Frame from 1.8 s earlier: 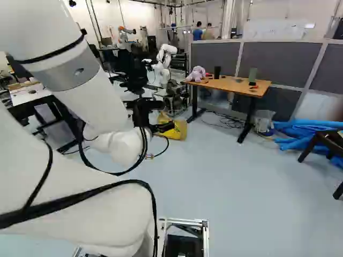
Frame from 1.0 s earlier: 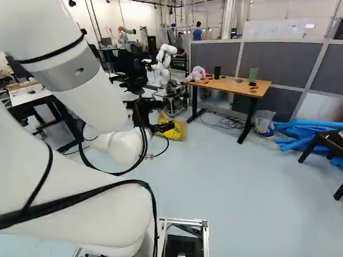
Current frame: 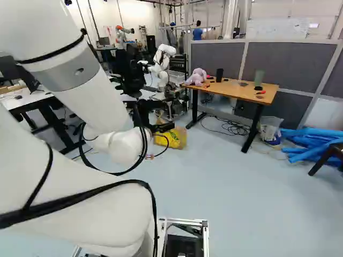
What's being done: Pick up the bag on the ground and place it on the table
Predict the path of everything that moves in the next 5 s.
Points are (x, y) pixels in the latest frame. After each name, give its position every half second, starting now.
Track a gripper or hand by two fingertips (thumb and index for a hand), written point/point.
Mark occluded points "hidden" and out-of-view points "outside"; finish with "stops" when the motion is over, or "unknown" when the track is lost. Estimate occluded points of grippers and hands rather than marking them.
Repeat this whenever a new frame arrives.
yellow lemon-print tote bag: (169, 136) (168, 142) (167, 149) (166, 158) (165, 166) (165, 174) (165, 177) stops
black two-finger gripper: (131, 123)/(174, 124) (131, 123)/(174, 124) (131, 123)/(174, 124) (131, 123)/(174, 124) (131, 123)/(174, 124) (131, 123)/(174, 124) (132, 121)/(173, 122) (135, 117)/(172, 119) (137, 114)/(171, 116) (138, 113)/(170, 115) (139, 114)/(169, 116)

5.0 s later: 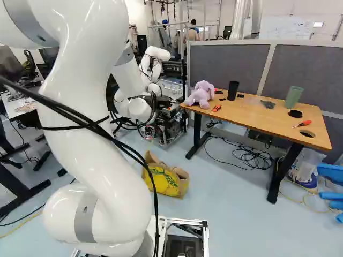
black two-finger gripper: (139, 114)/(169, 116) (141, 118)/(169, 119) (143, 123)/(168, 125) (144, 128)/(168, 130) (145, 133)/(169, 134) (146, 138)/(169, 138) (147, 142)/(169, 142) (148, 146)/(170, 146) (150, 150)/(170, 149) (150, 155)/(171, 153) (151, 159)/(171, 157)

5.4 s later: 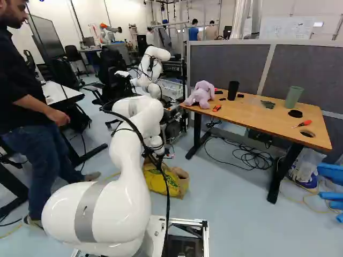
yellow lemon-print tote bag: (165, 177) (165, 177) (166, 177) (167, 177) (168, 177) (168, 177) (168, 176) (168, 174) (168, 171) (167, 167) (167, 164)
black two-finger gripper: (152, 162)/(171, 160) (153, 167)/(171, 164) (156, 169)/(170, 167) (159, 172)/(168, 170) (161, 173)/(165, 172) (162, 173)/(165, 172) (162, 172)/(165, 171) (162, 170)/(164, 169) (162, 166)/(164, 165) (162, 162)/(164, 161) (161, 158)/(163, 157)
human hand: (69, 118)/(68, 123) (80, 113)/(78, 117) (91, 112)/(89, 117) (103, 119)/(100, 124) (112, 125)/(110, 130) (115, 131)/(114, 136) (116, 132)/(114, 137) outside outside outside outside

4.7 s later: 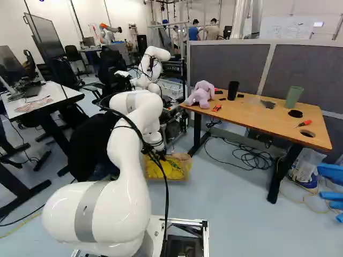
yellow lemon-print tote bag: (167, 166) (167, 163) (166, 160) (165, 157) (164, 155) (163, 153) (163, 150) (162, 148) (160, 147) (158, 145) (157, 141)
black two-finger gripper: (161, 160)/(163, 159) (161, 157)/(163, 156) (161, 153)/(163, 152) (161, 149)/(163, 148) (161, 147)/(163, 146) (160, 144)/(162, 143) (159, 140)/(161, 139) (156, 137)/(159, 136) (155, 135)/(158, 134) (154, 133)/(156, 132) (153, 130)/(155, 129)
human hand: outside outside outside outside outside (98, 123)/(97, 127) outside (136, 41)/(140, 42) (154, 49)/(158, 49) stops

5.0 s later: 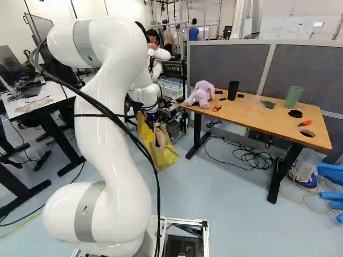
yellow lemon-print tote bag: (157, 141) (156, 137) (154, 134) (153, 129) (153, 125) (154, 122) (156, 119) (157, 115) (159, 112) (162, 111) (166, 108)
black two-finger gripper: (153, 130)/(155, 129) (151, 126)/(153, 125) (149, 122)/(151, 121) (149, 118)/(151, 117) (148, 115)/(151, 114) (150, 113)/(152, 112) (152, 110)/(154, 109) (153, 107)/(155, 106) (155, 104)/(157, 103) (158, 103)/(160, 102) (161, 101)/(163, 99)

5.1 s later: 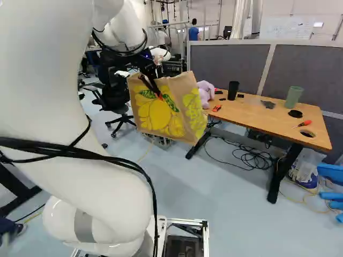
yellow lemon-print tote bag: (167, 108) (168, 105) (167, 99) (167, 92) (166, 85) stops
black two-finger gripper: (162, 100)/(164, 99) (162, 98)/(165, 96) (161, 92)/(163, 90) (161, 86)/(163, 84) (161, 79)/(163, 78) stops

